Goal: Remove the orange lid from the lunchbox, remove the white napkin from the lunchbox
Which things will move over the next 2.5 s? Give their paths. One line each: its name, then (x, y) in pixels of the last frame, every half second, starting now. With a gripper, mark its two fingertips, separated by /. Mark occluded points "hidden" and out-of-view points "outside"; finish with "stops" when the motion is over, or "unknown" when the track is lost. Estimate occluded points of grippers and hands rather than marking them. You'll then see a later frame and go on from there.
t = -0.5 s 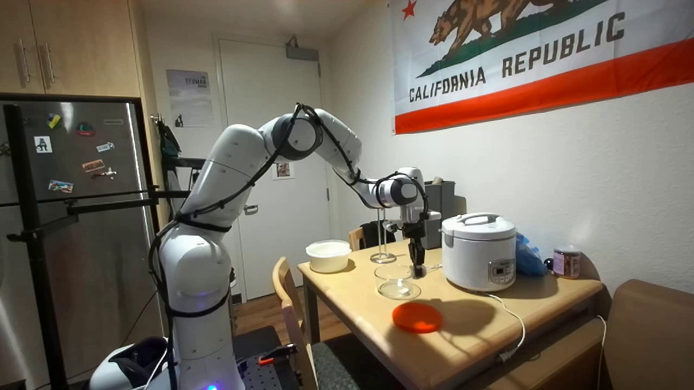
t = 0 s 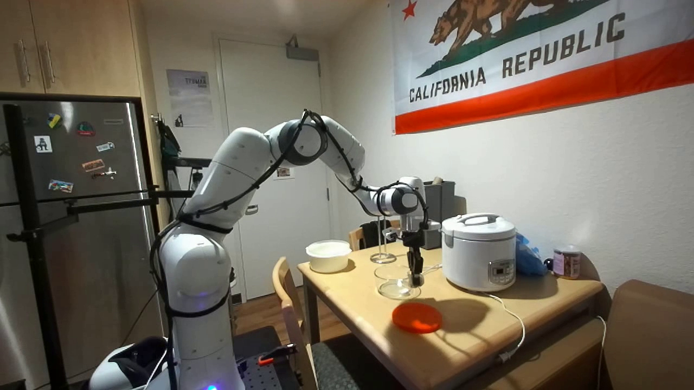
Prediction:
white napkin: (418, 280) (418, 275) (423, 282) (430, 290) (432, 296) (432, 298)
gripper: (417, 283)/(415, 282) (417, 280)/(416, 278) (424, 278)/(422, 276) (428, 283)/(425, 280) (430, 282)/(424, 277) (414, 264)/(409, 261)

